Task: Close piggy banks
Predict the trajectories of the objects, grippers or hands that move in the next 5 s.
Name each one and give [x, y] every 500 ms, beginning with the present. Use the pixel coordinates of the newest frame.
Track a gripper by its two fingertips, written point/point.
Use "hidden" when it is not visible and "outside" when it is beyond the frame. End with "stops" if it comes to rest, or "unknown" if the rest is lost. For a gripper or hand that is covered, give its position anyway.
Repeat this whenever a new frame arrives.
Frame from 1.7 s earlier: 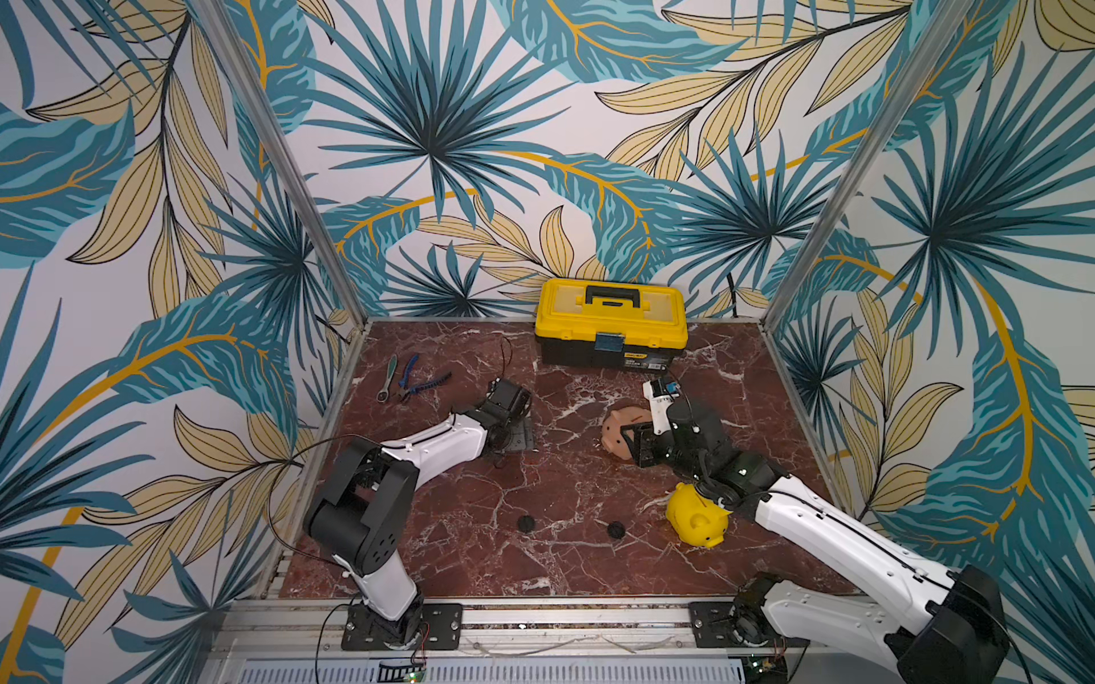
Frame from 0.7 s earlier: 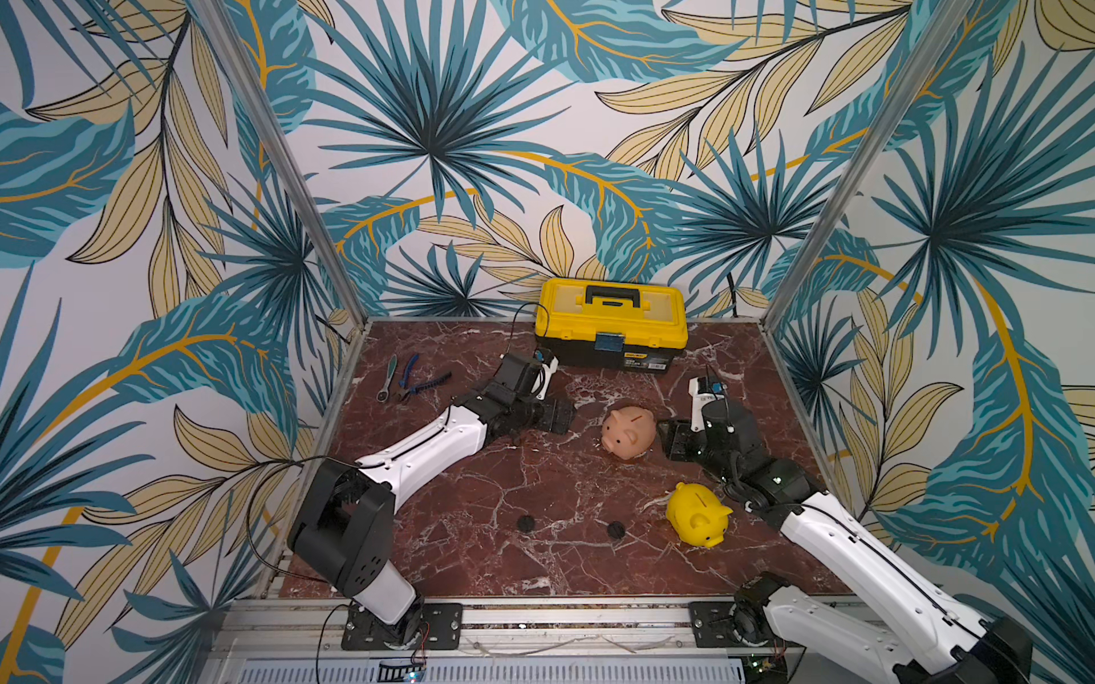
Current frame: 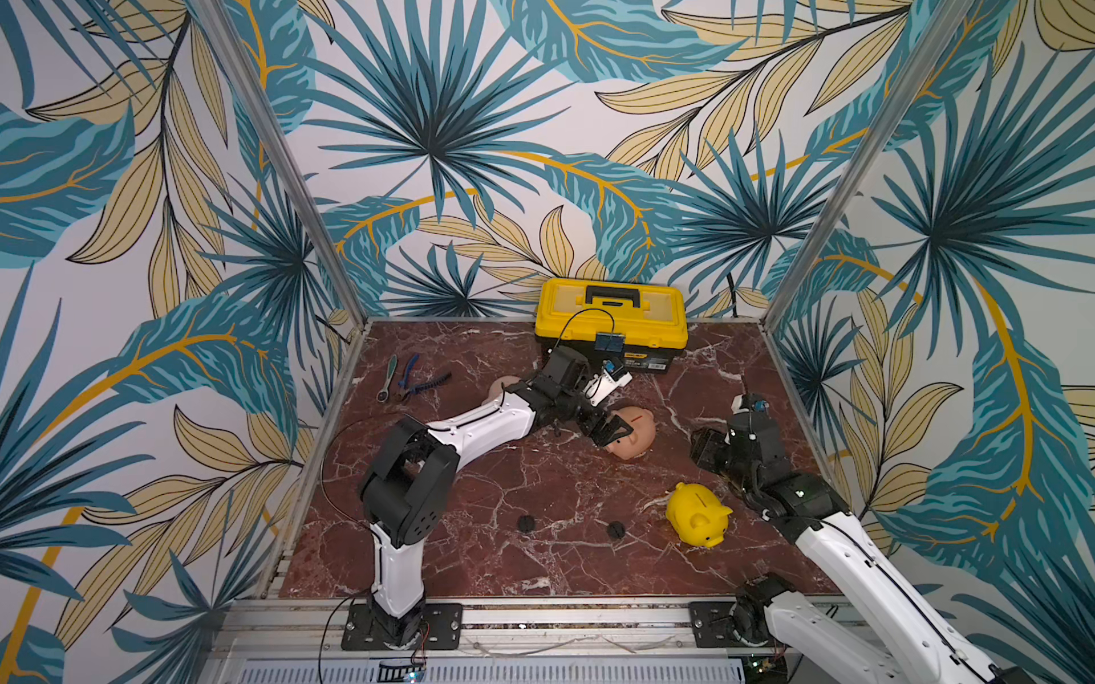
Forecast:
brown piggy bank: [628, 433] [628, 433] [628, 433] [630, 433] [619, 438] [599, 444] [583, 445] [568, 447] [558, 448] stops
robot's left gripper: [609, 400]/[631, 430] [619, 410]/[640, 441] [619, 408]/[642, 440] [622, 411]/[642, 438] [617, 415]/[641, 435] [576, 429]/[604, 434] [554, 441]/[582, 440] [543, 444]/[574, 440] [533, 441]/[564, 436] stops
robot's right gripper: [694, 434]/[719, 445] [697, 436]/[722, 447] [697, 436]/[722, 447] [696, 438]/[721, 449] [691, 440]/[716, 451] [681, 445]/[705, 454] [670, 443]/[690, 453] [656, 449]/[675, 458] [624, 474]/[643, 477] [603, 506]/[620, 505] [604, 516]/[615, 516]

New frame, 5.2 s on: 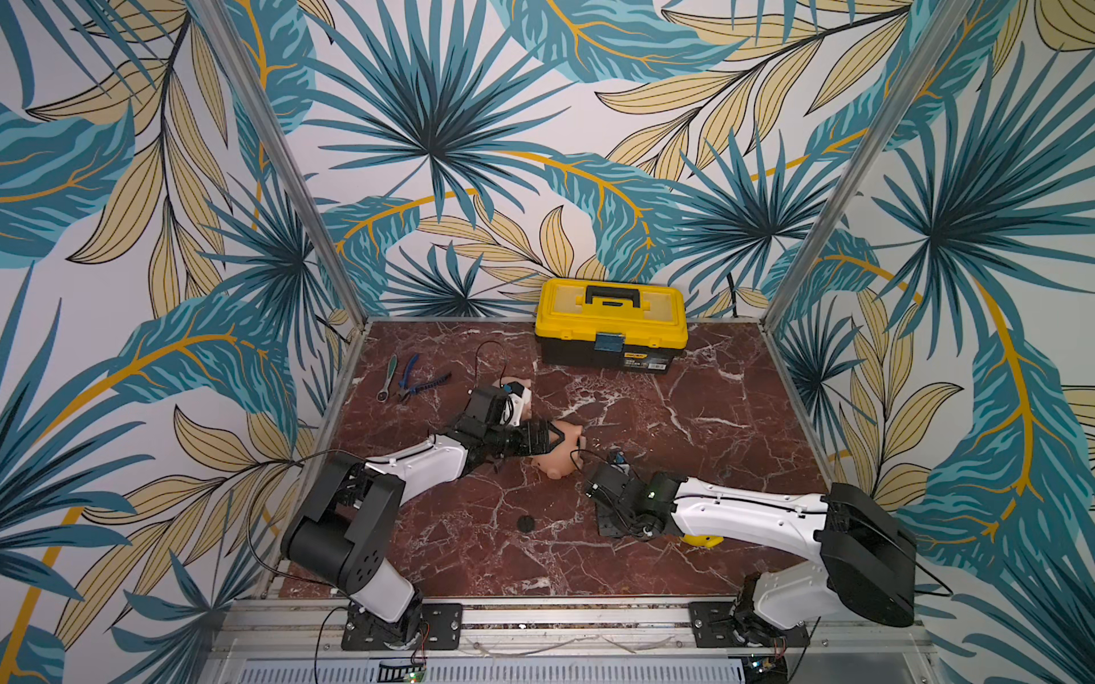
black round plug: hidden hidden hidden hidden hidden [607, 510] [615, 468] [611, 467] stops
robot's left gripper: [532, 440]/[562, 436] [531, 440]/[562, 436] [532, 441]/[562, 436] [532, 441]/[562, 436] [533, 441]/[563, 437] [526, 441]/[560, 435] [530, 437]/[570, 431] [532, 444]/[573, 442] [538, 443]/[577, 446] [543, 442]/[581, 453] [548, 439]/[581, 456]
robot's right gripper: [605, 519]/[615, 519] [610, 528]/[619, 528] [613, 531]/[618, 530] [615, 533]/[618, 533] [615, 532]/[616, 532] [608, 503]/[609, 503] [614, 468]/[615, 468] [608, 469]/[608, 469] stops

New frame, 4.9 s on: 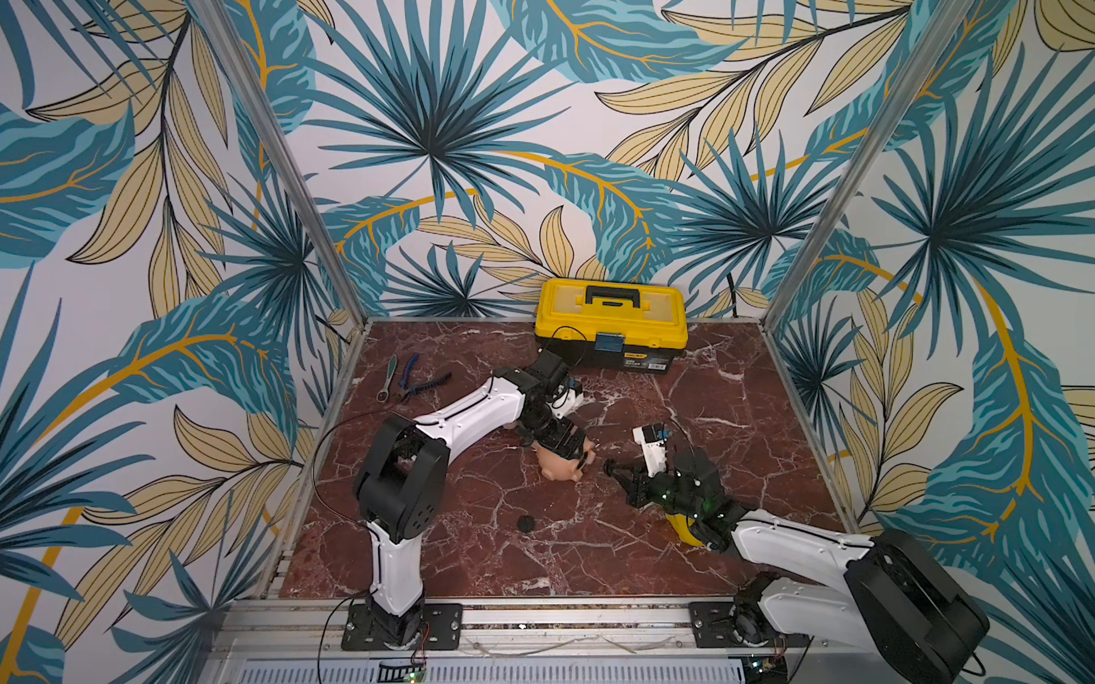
black round plug: [611, 467] [594, 463] [587, 460] stops
robot's right gripper: [609, 469]/[610, 469] [595, 465]/[595, 465] [589, 464]/[589, 463] [585, 461]/[585, 461] stops

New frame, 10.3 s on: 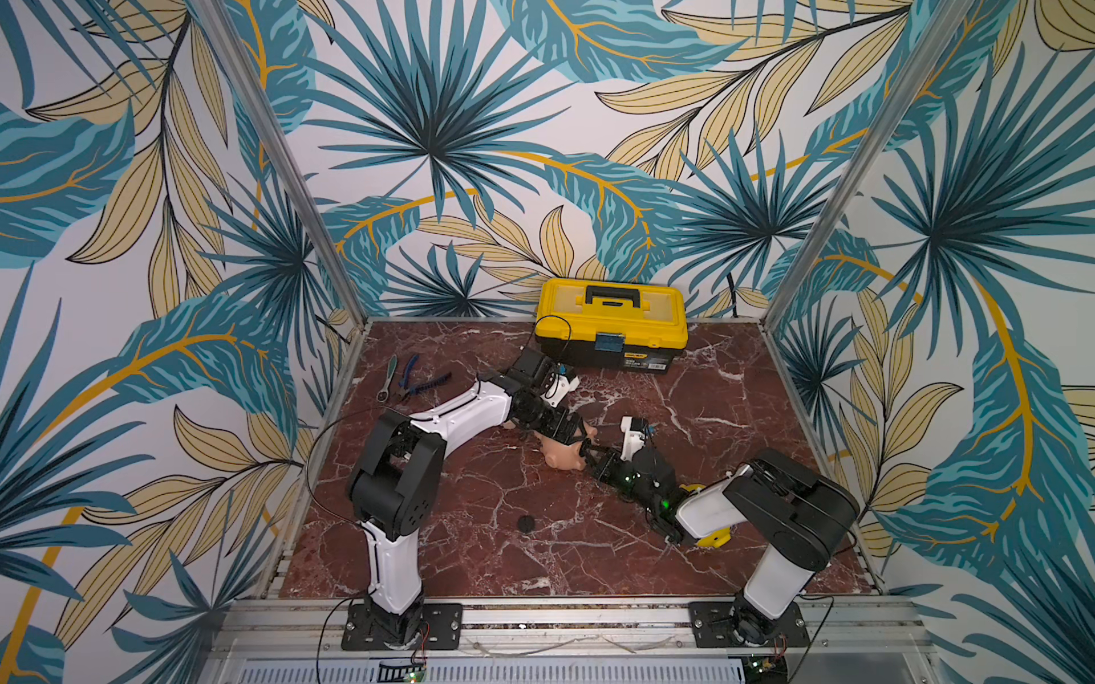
robot's left gripper: [555, 427]/[584, 439] [556, 424]/[585, 437] [557, 424]/[586, 438] [557, 423]/[587, 437] [556, 423]/[586, 436] [555, 423]/[588, 436] [552, 424]/[589, 433] [545, 434]/[584, 448] [543, 446]/[584, 458] [536, 458]/[575, 466] [542, 443]/[580, 448]
robot's right gripper: [585, 446]/[585, 446] [587, 443]/[587, 443] [589, 443]/[589, 443] [591, 441]/[591, 441] [598, 432]/[599, 436] [610, 417]/[614, 422] [627, 420]/[632, 424] [635, 418]/[641, 422] [642, 418]/[650, 423] [650, 419]/[658, 424] [655, 420]/[663, 425]

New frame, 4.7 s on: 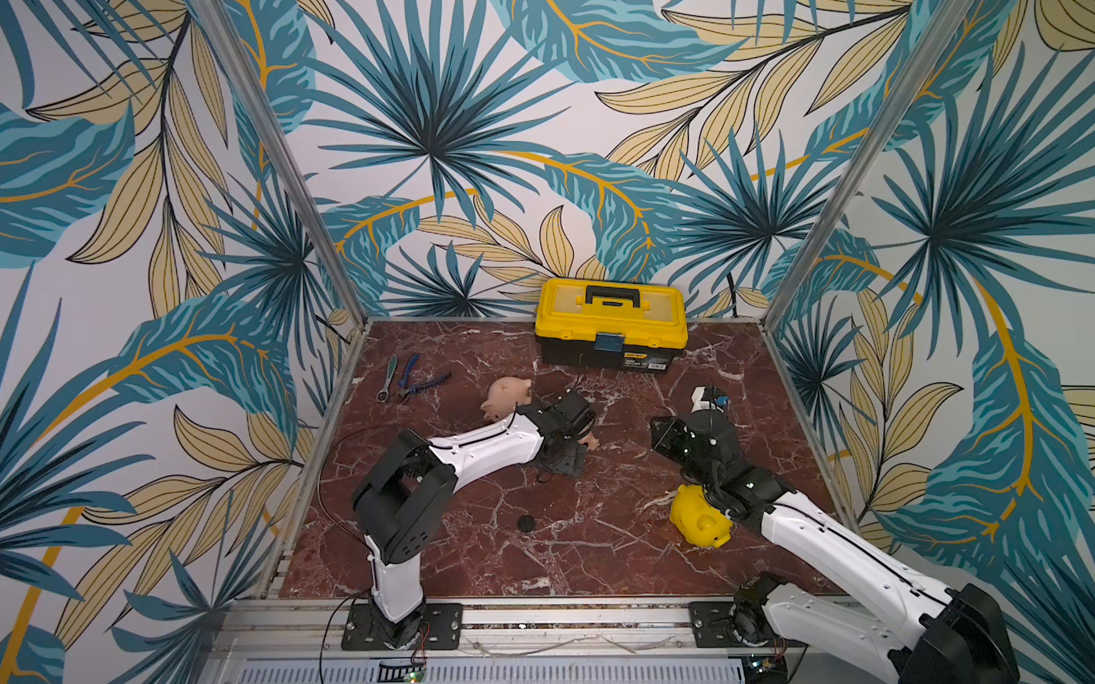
brown piggy bank: [566, 450] [568, 431] [565, 416] [561, 404] stops
yellow piggy bank: [701, 515] [701, 515] [701, 515] [701, 515] [701, 515] [698, 513] [672, 497] [640, 480] hidden hidden hidden
robot's left gripper: [533, 458]/[573, 465] [542, 437]/[580, 441] [541, 425]/[576, 426] [543, 415]/[584, 417] [578, 430]/[623, 442] [600, 453]/[643, 469] [600, 456]/[643, 472] [591, 458]/[634, 474] [586, 455]/[630, 469] [600, 472]/[648, 480] [613, 471]/[661, 473]
robot's right gripper: [652, 420]/[660, 424] [657, 418]/[665, 423] [660, 420]/[668, 425] [673, 423]/[688, 430] [713, 457]/[746, 477] [713, 496]/[746, 525] [679, 485]/[698, 515] [642, 473]/[660, 501] [638, 448]/[658, 474] [675, 436]/[700, 461] [687, 432]/[712, 459]

